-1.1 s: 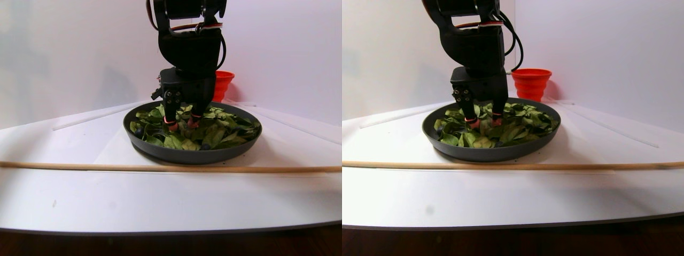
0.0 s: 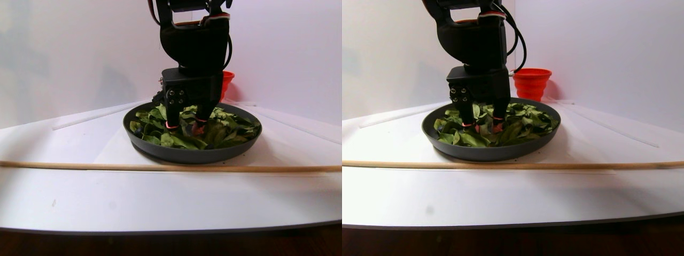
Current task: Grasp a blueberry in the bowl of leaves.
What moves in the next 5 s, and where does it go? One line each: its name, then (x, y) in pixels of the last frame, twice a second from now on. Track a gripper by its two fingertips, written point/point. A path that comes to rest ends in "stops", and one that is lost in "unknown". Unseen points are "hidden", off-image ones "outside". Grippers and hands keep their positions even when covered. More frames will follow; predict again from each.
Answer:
black robot gripper: (174, 134)/(199, 133) (176, 126)/(197, 122) (176, 114)/(197, 111) (179, 107)/(197, 104) (181, 106)/(199, 103) (184, 109)/(202, 107) (186, 112)/(204, 110) stops

